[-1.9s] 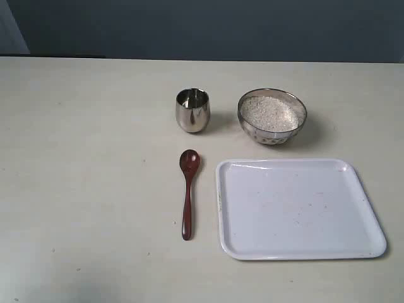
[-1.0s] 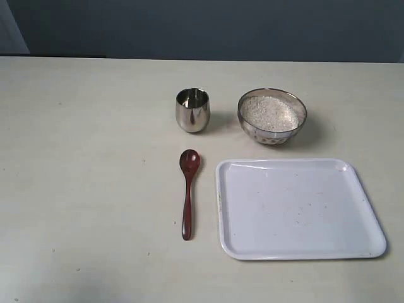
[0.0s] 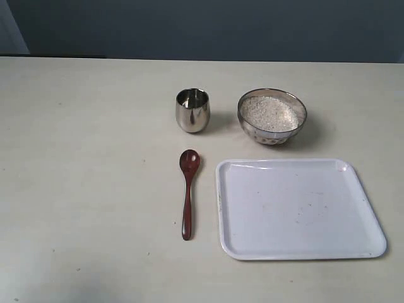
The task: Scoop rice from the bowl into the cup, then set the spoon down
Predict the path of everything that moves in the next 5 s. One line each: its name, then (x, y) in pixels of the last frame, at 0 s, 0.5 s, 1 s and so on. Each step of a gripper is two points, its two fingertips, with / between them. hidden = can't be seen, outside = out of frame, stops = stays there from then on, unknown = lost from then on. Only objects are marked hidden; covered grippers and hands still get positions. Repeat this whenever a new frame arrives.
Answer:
dark red wooden spoon: (189, 191) (189, 191) (189, 191) (189, 191) (189, 191) (189, 191) (189, 191) (189, 191) (187, 191) (182, 192) (173, 163)
robot's right gripper: outside outside outside (248, 140)/(248, 140) (185, 182)/(186, 182) (156, 174)/(164, 172) (166, 207)/(197, 199) (169, 216)/(197, 209) (169, 212)/(188, 207) (178, 217)/(188, 214) (178, 191)/(187, 185)

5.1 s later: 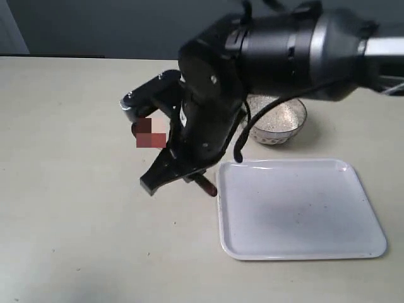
dark red wooden spoon: (172, 155) (264, 98) (305, 89) (308, 104) (304, 111) (295, 117) (291, 121) (287, 126) (288, 124) (291, 120) (296, 117)
robot's right gripper: (183, 178)/(192, 170) (272, 115)/(280, 108) (321, 107)/(326, 98) (325, 117)/(329, 108) (320, 125)/(324, 116) (310, 129)/(314, 121) (296, 139)/(300, 131) (300, 141)/(305, 134) (304, 139)/(309, 131) (305, 138)/(311, 131) (308, 133)/(314, 126)

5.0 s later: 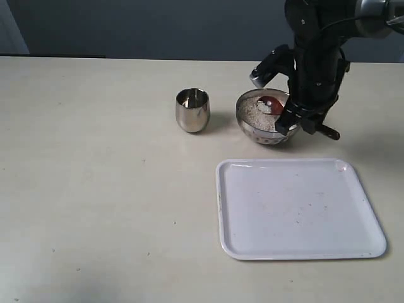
dark red wooden spoon: (296, 117) (286, 114) (277, 88) (250, 88) (231, 88) (224, 88) (223, 87) (223, 90) (222, 92) (225, 90) (226, 88)
robot's right gripper: (308, 133)/(314, 126) (298, 130)/(304, 124) (290, 107)/(296, 101) (266, 107)/(272, 102) (246, 104)/(253, 99) (242, 109)/(247, 103) (238, 103)/(243, 96) (239, 106)/(244, 99) (237, 106)/(241, 98) (240, 105)/(244, 97) (241, 102)/(244, 94)

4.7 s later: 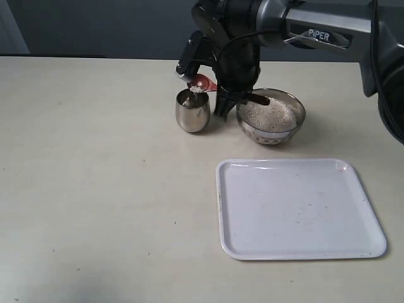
dark red wooden spoon: (226, 90) (226, 87) (226, 85) (225, 84) (222, 83) (222, 81) (223, 82) (237, 99) (277, 144) (318, 189) (302, 194)
robot's right gripper: (242, 103)/(246, 95) (237, 102)/(240, 93) (241, 97)/(244, 89) (241, 96)/(244, 87) (242, 95)/(245, 86) (237, 95)/(241, 86) (236, 96)/(240, 87) (245, 96)/(249, 86) (248, 77)/(257, 68) (332, 206)/(340, 196) (308, 220)/(316, 212)

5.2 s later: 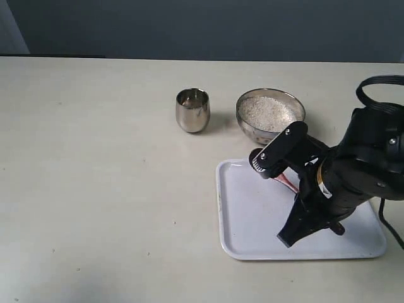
robot's right gripper: (307, 214)/(315, 205) (304, 216)/(311, 207) (310, 229)/(330, 207) (332, 174)/(364, 156) (347, 123)/(384, 107) (356, 65)/(394, 56) outside outside outside stops

